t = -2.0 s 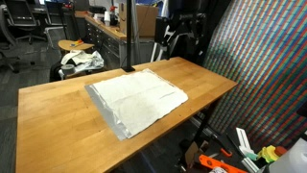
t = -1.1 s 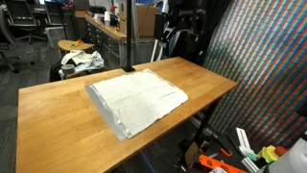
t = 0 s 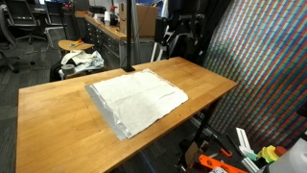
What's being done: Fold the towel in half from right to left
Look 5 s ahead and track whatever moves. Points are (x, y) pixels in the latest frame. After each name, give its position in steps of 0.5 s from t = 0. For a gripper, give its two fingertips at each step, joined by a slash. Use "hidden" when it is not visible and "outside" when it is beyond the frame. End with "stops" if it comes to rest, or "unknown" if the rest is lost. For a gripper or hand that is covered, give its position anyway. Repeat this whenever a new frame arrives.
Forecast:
gripper: (190, 52)/(168, 58) (187, 62)/(169, 65) (183, 73)/(168, 73) (181, 78)/(167, 75) (182, 80)/(169, 78) (185, 84)/(172, 82) (188, 88)/(176, 86) (186, 91)/(175, 89) (186, 94)/(174, 92) (182, 95)/(175, 94) (178, 95)/(176, 95)

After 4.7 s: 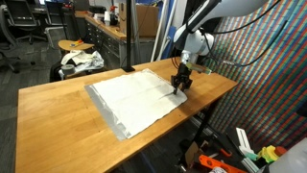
gripper: (181, 95)/(175, 94) (178, 95)/(176, 95) (176, 93)/(174, 93) (170, 90)/(168, 90) (161, 86)/(159, 86) (161, 86)/(154, 88) (163, 86)/(152, 89) (168, 85)/(153, 89) (183, 84)/(170, 87) (189, 87)/(178, 87) (184, 90)/(174, 89)

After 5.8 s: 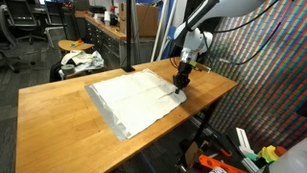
gripper: (179, 94)/(177, 94) (176, 93)/(174, 93) (168, 92)/(167, 92) (164, 92)/(163, 92) (160, 93)/(159, 94) (153, 96)/(151, 96) (151, 98)/(149, 98) (152, 98)/(150, 98) (158, 96)/(152, 96) (166, 99)/(155, 99) (163, 100)/(151, 101)

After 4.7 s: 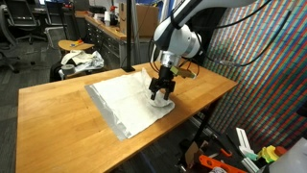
gripper: (165, 100)/(154, 100) (162, 99)/(151, 100) (165, 100)/(153, 102) (167, 100)/(155, 102) (164, 99)/(152, 102) (158, 99)/(145, 103) (159, 100)/(146, 104) (154, 104)/(149, 106) (152, 101)/(151, 101) (151, 94)/(149, 94) (151, 91)/(150, 92)

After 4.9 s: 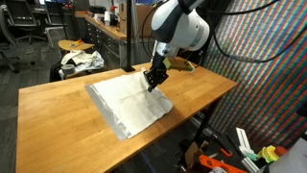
gripper: (151, 91)/(150, 91) (150, 96)/(149, 96) (150, 105)/(150, 105) (150, 105)/(150, 105) (146, 105)/(145, 105) (136, 106)/(135, 106) (135, 115)/(134, 115) (134, 127)/(132, 127) (134, 116)/(122, 120) (144, 95)/(129, 97) (147, 81)/(133, 79)

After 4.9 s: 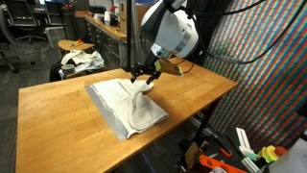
gripper: (147, 84)/(132, 82) (146, 77)/(133, 73) (150, 80)/(138, 77) (155, 83)/(143, 81) (152, 87)/(140, 85) (148, 89)/(142, 87) (146, 88)/(144, 88) (143, 85)/(141, 85) (136, 77)/(134, 76) (123, 78)/(120, 78) (132, 82)/(122, 82)

